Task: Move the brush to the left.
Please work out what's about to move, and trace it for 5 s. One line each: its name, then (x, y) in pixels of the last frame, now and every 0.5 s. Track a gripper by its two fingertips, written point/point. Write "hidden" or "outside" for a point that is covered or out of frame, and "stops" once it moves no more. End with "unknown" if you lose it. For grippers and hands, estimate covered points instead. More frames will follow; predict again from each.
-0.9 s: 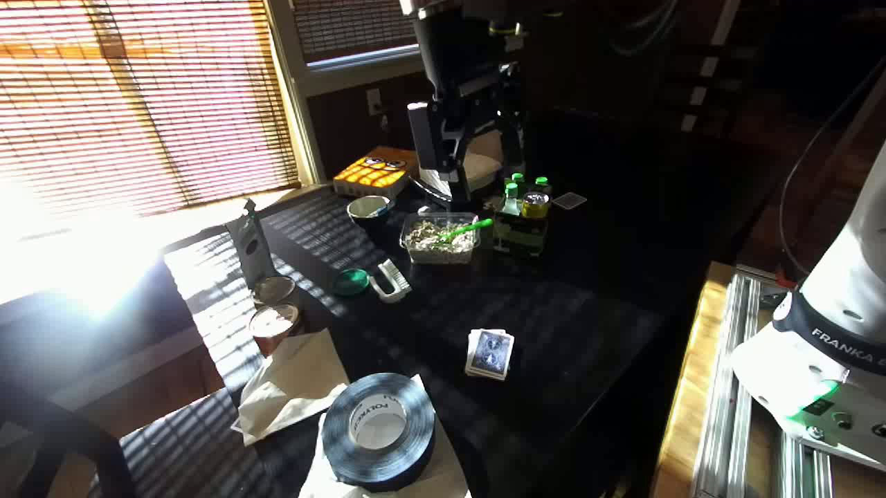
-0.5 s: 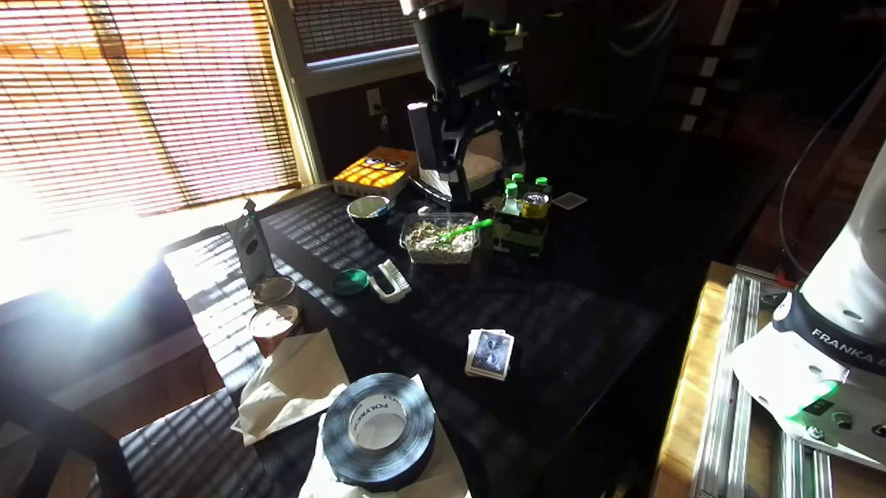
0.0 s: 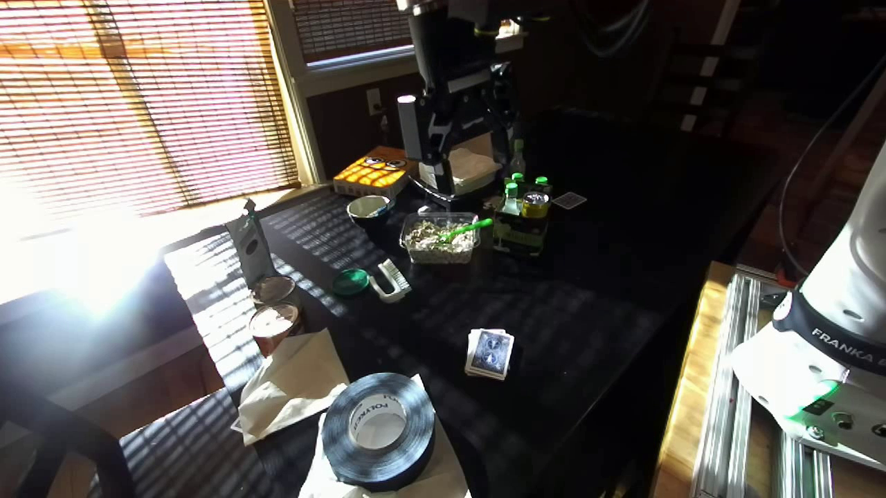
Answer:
white brush with black grip: (389, 282) (389, 282) (389, 282) (389, 282) (389, 282) (389, 282) (389, 282) (389, 282) (381, 281) (352, 256) (332, 267)
gripper: (500, 161)/(449, 190) (454, 163)/(404, 179) (426, 201)/(380, 218) (411, 209)/(368, 229) (410, 233)/(372, 256) (386, 268)/(364, 282) (374, 276)/(353, 290) (387, 278)/(370, 289) (379, 285)/(373, 289) (339, 256)/(332, 259) (316, 258)/(309, 258)

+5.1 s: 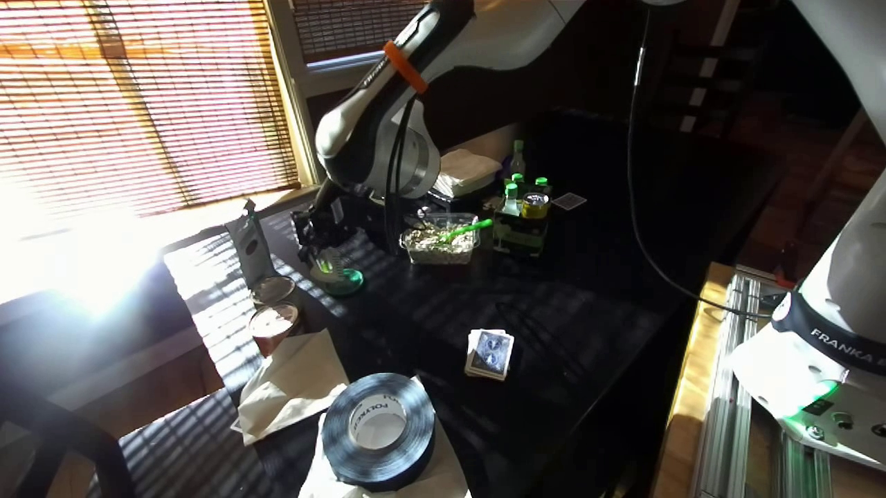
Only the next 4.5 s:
white brush with black grip: (330, 268) (345, 287) (359, 303) (347, 298) (338, 300) (339, 318) (350, 314) (356, 309) stops
gripper: (311, 258)/(304, 258) (318, 276)/(311, 274) (349, 303)/(344, 301) (337, 296)/(331, 292) (327, 296)/(321, 291) (328, 318)/(321, 316) (335, 322)/(323, 319) (349, 306)/(317, 302) (357, 298)/(315, 301) (369, 277)/(328, 287)

